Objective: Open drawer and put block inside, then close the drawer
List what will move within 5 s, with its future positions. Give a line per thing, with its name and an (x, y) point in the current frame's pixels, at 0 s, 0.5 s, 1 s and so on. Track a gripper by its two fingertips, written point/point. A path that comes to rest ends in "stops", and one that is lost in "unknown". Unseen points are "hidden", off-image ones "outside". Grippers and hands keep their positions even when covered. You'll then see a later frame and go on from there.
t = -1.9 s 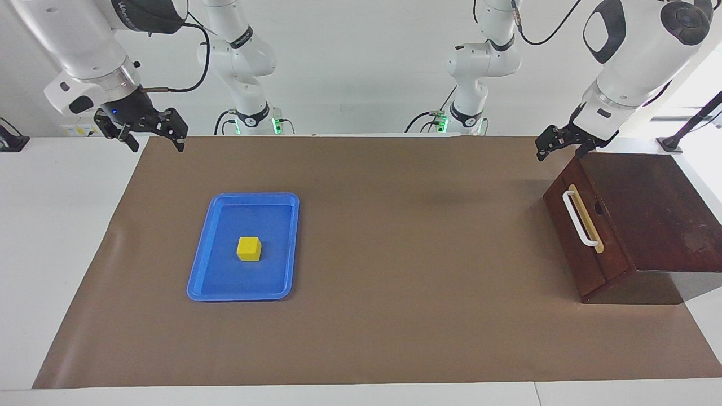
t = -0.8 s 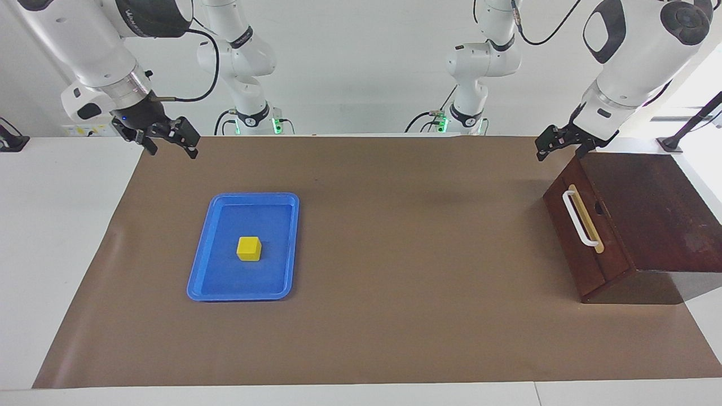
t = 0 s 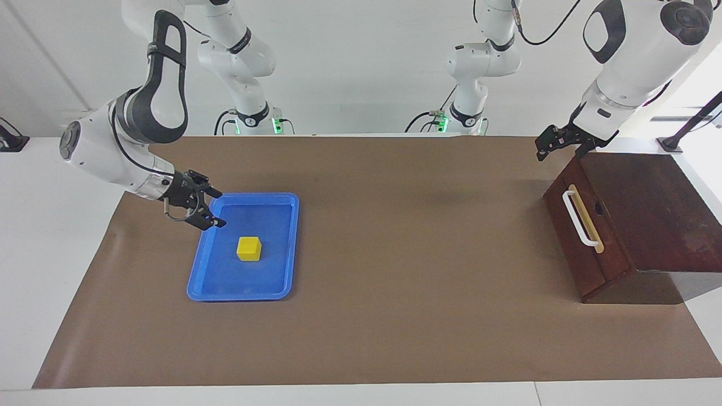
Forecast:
yellow block: (249, 248) (249, 248) (249, 248) (249, 248) (249, 248) (250, 248) (255, 245) (285, 236) (352, 214) (375, 207) (386, 204)
robot's right gripper: (218, 196)/(223, 223) (231, 216)/(229, 244) (236, 229)/(233, 257) (245, 231)/(243, 259) (246, 233)/(243, 259) (248, 239)/(247, 255) (251, 238)/(250, 254) (293, 225)/(294, 243) (353, 205)/(356, 222) (376, 196)/(380, 214) (380, 195)/(383, 213)

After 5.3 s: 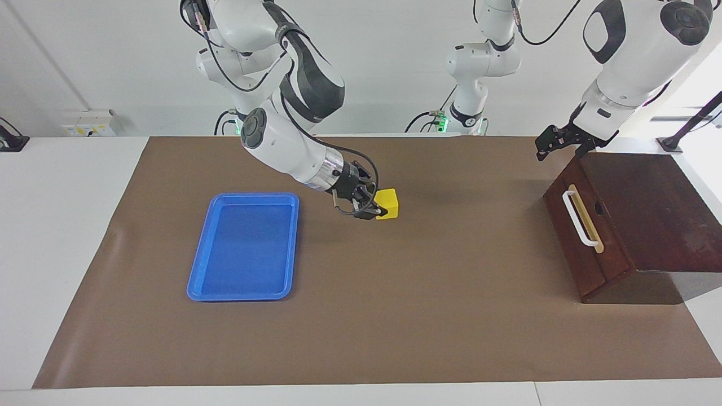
wooden drawer with white handle: (634, 223) (634, 223) (634, 223) (634, 223) (633, 223) (632, 223) (604, 223) (576, 225) stops
robot's left gripper: (542, 157)/(578, 154) (541, 183)/(580, 178) (548, 213)/(589, 208) (547, 224)/(585, 219) (545, 226)/(582, 221) (541, 230)/(577, 225) (503, 232)/(538, 227) (482, 231)/(516, 226) (474, 218)/(508, 210) (473, 208)/(490, 185) (447, 206)/(444, 178)

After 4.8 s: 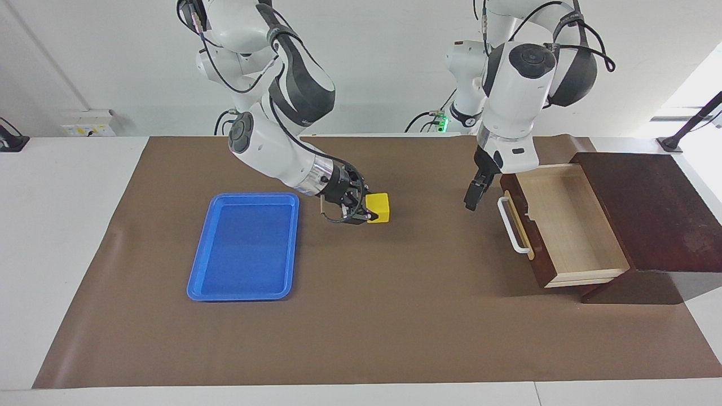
yellow block: (377, 208) (395, 197) (398, 196) (399, 196) (404, 194) (447, 187) (555, 187) (553, 205) (555, 211) (555, 211) (566, 211)
robot's left gripper: (462, 208)/(462, 180) (435, 215)/(427, 186) (410, 211)/(403, 182) (408, 208)/(403, 189) (409, 207)/(404, 190) (444, 204)/(437, 187) (567, 198)/(558, 180) (557, 220)/(551, 204) (571, 214)/(560, 186) (512, 221)/(501, 192) (547, 231)/(533, 203)
robot's right gripper: (377, 196)/(379, 214) (392, 187)/(396, 205) (394, 187)/(398, 204) (394, 186)/(398, 203) (395, 185)/(399, 202) (387, 180)/(393, 210) (352, 184)/(358, 214) (286, 187)/(305, 206) (214, 181)/(250, 182) (169, 148)/(212, 142) (165, 142)/(206, 138)

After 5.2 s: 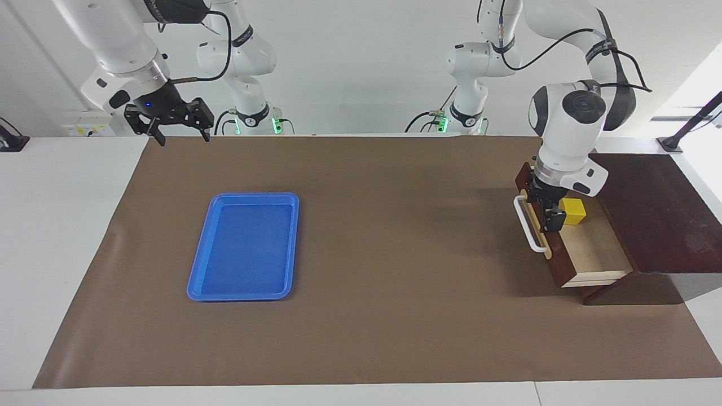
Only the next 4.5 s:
wooden drawer with white handle: (587, 227) (627, 224) (631, 224) stops
robot's left gripper: (571, 229)/(556, 201) (594, 227)/(580, 199) (601, 225)/(586, 198) (575, 190)/(574, 161) (536, 142)/(566, 127) (527, 138)/(563, 131) (530, 131)/(568, 125) (529, 146)/(564, 142) (530, 144)/(566, 140) (529, 150)/(565, 147)

